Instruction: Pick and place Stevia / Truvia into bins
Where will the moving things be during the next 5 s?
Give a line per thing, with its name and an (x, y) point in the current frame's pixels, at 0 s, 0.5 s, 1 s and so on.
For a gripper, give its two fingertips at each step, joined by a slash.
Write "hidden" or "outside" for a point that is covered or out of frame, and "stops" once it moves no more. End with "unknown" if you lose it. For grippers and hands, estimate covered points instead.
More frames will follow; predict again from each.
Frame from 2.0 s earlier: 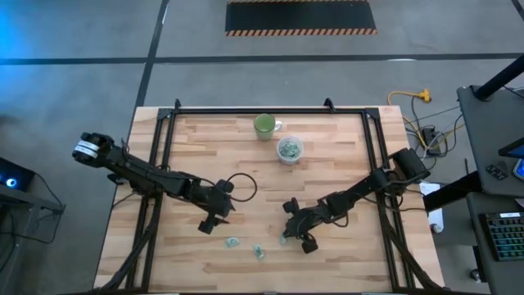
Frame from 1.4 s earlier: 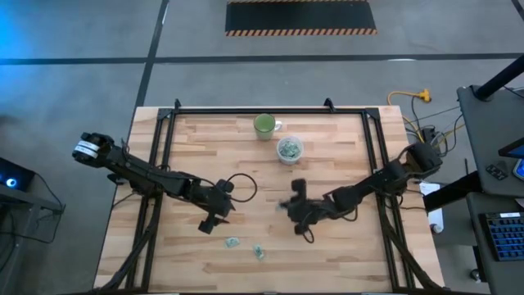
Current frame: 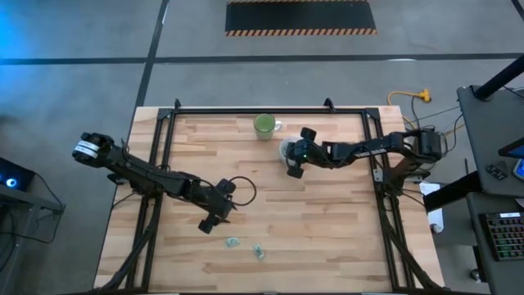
green sweetener packet: (232, 242) (232, 242) (232, 242) (232, 242) (232, 242) (232, 242) hidden (269, 161) (286, 145) stops
robot's left gripper: (237, 210)/(231, 221) (236, 210)/(231, 221) (236, 210)/(231, 221) (234, 221)/(228, 231) (235, 238)/(227, 247) (233, 240)/(229, 244) (242, 222)/(242, 223) (266, 161)/(266, 162) (283, 143)/(283, 143) (288, 145)/(288, 145) (286, 139)/(287, 149)
robot's right gripper: (289, 150)/(289, 150) (288, 148)/(288, 148) (288, 150)/(290, 145) (292, 166)/(293, 159) (292, 188)/(292, 182) (292, 187)/(292, 183) stops

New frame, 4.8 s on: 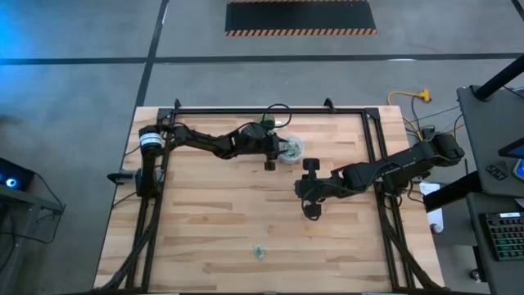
green sweetener packet: (259, 252) (259, 252) (259, 252) (259, 252) (259, 252) (259, 252) (259, 252) (259, 252) (258, 250) (258, 247) (266, 217)
robot's left gripper: (287, 142)/(288, 148) (272, 148)/(271, 160) (243, 182)/(239, 194) (231, 174)/(229, 186) stops
robot's right gripper: (295, 189)/(295, 185) (292, 197)/(291, 194) (274, 227)/(272, 224) (266, 248)/(262, 243) (264, 260)/(257, 254) (263, 260)/(257, 254) (263, 259)/(258, 254) (263, 258)/(259, 254) (261, 254)/(258, 251) (259, 251)/(259, 251) (262, 225)/(262, 225)

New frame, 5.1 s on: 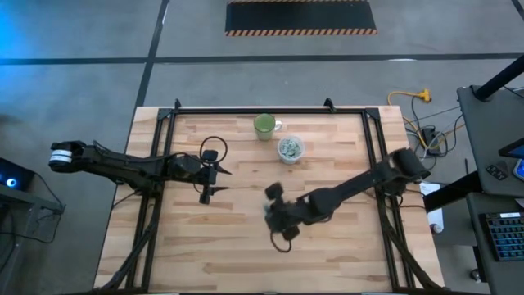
green sweetener packet: (268, 210) (280, 164) hidden hidden hidden hidden hidden hidden hidden hidden hidden
robot's right gripper: (266, 213)/(266, 213) (279, 165)/(279, 165) (284, 152)/(284, 152) (285, 149)/(285, 149) (289, 155)/(289, 155) (288, 153)/(288, 152) (287, 154)/(288, 148) (291, 147)/(291, 144) (291, 149)/(291, 149) stops

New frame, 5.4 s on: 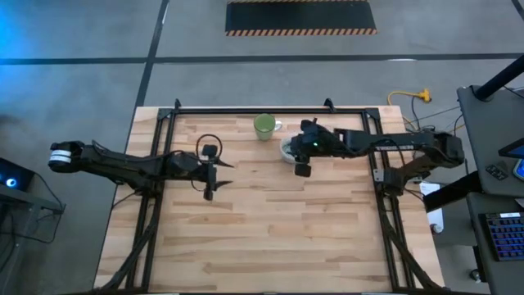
robot's left gripper: (234, 168)/(233, 180) (219, 144)/(223, 156) (201, 145)/(205, 157) (202, 151)/(205, 163) (206, 158)/(207, 170) (207, 159)/(209, 171) stops
robot's right gripper: (288, 152)/(289, 146) (304, 145)/(306, 138) (315, 149)/(316, 144) (313, 159)/(314, 154) (319, 166)/(319, 162) (323, 168)/(324, 164) (326, 176)/(325, 172) (332, 175)/(332, 171) stops

